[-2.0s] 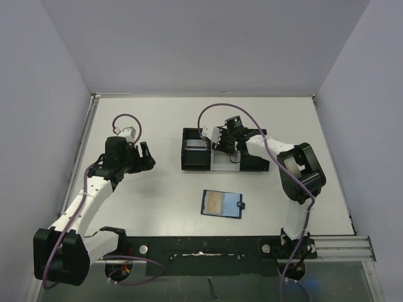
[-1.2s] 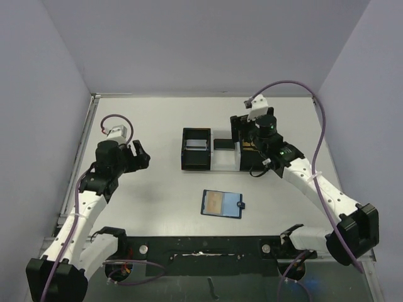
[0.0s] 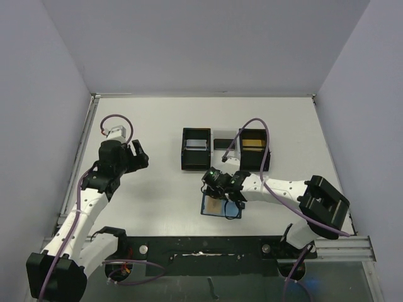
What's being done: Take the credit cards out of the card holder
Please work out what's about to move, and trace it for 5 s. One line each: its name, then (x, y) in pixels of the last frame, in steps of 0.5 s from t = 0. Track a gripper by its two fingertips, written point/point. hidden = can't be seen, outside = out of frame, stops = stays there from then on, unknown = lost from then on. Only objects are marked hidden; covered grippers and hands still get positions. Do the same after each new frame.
left gripper: (148, 158)/(137, 140) (155, 161)/(143, 142) (173, 173)/(163, 157) (198, 190)/(190, 182) (210, 199)/(202, 195) (215, 200)/(206, 198) (221, 199)/(212, 198) (225, 202)/(214, 201) (221, 197)/(210, 198) (221, 201)/(210, 201) (217, 203)/(209, 202)
right gripper: (210, 196)/(207, 187) (212, 198)/(208, 190) (214, 198)/(213, 193) (214, 196)/(217, 197) (214, 196)/(218, 199) (220, 192)/(225, 195) (229, 182)/(238, 185) (232, 186)/(241, 190) (227, 196)/(234, 201) (228, 200)/(234, 205) (227, 200)/(234, 205)

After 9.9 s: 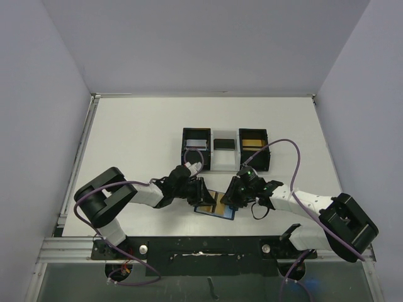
gold card with black stripe: (219, 203) (219, 203) (218, 202) (217, 202) (214, 201) (212, 199) (207, 194) (200, 192) (196, 190) (200, 183) (207, 176)
left gripper: (216, 203)/(207, 203) (214, 202)/(208, 202) (212, 201)/(208, 202) (212, 201)/(207, 201) (211, 201)/(207, 201) (209, 199)/(207, 199) (205, 194)/(203, 195) (198, 193)/(196, 195) (194, 191)/(193, 193) (198, 184)/(197, 186) (206, 179)/(204, 181)
right gripper: (221, 201)/(229, 206) (221, 200)/(229, 205) (219, 197)/(227, 201) (217, 199)/(227, 203) (220, 200)/(229, 204) (220, 198)/(228, 202) (214, 195)/(222, 198) (212, 198)/(220, 200) (213, 185)/(226, 189) (222, 176)/(233, 187) (219, 173)/(234, 185)

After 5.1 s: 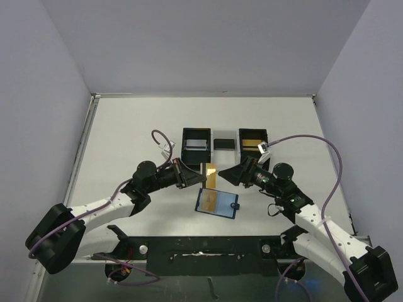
gold card with black stripe: (208, 176) (212, 176) (212, 176) (243, 155) (250, 146) (249, 145) (248, 143) hidden hidden hidden hidden
left gripper: (207, 178)/(205, 180) (209, 179)/(208, 181) (210, 179)/(208, 181) (198, 172)/(179, 155) (160, 156)/(146, 138) (160, 161)/(147, 142) (159, 164)/(147, 144) stops
right gripper: (219, 173)/(234, 184) (215, 176)/(219, 178) (215, 176)/(217, 178) (241, 157)/(243, 159) (256, 147)/(258, 150) (254, 146)/(255, 149) (252, 144)/(254, 147) (249, 142)/(252, 146) stops

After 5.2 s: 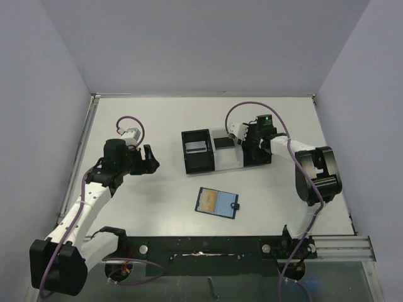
left gripper: (159, 165)/(149, 145) (160, 165)/(150, 145) (161, 166)/(151, 145) (164, 167)/(152, 146) (177, 175)/(164, 153) (196, 189)/(183, 169) (199, 192)/(189, 180) (202, 196)/(195, 191) (203, 199)/(197, 198) (201, 202)/(197, 202) (200, 203)/(196, 203)
right gripper: (246, 142)/(253, 145) (244, 140)/(253, 144) (245, 128)/(255, 140) (236, 152)/(245, 161) (216, 189)/(226, 194) (211, 194)/(219, 198) (210, 195)/(217, 199) (210, 196)/(216, 200) stops

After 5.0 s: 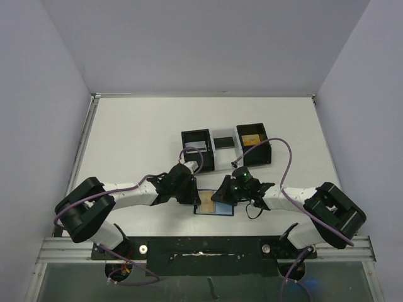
left gripper: (200, 203)/(196, 203) (200, 203)/(196, 203) (200, 203)/(196, 203) (199, 203)/(195, 203) (203, 199)/(197, 199) (208, 198)/(198, 198) (206, 204)/(197, 203) stops
right gripper: (212, 198)/(215, 201) (213, 201)/(217, 203) (212, 202)/(219, 205) (215, 202)/(220, 204) (217, 202)/(220, 204) (218, 202)/(222, 205) (227, 184)/(234, 187) (243, 146)/(252, 149) (235, 150)/(245, 150) (228, 154)/(239, 152) (223, 166)/(234, 169)

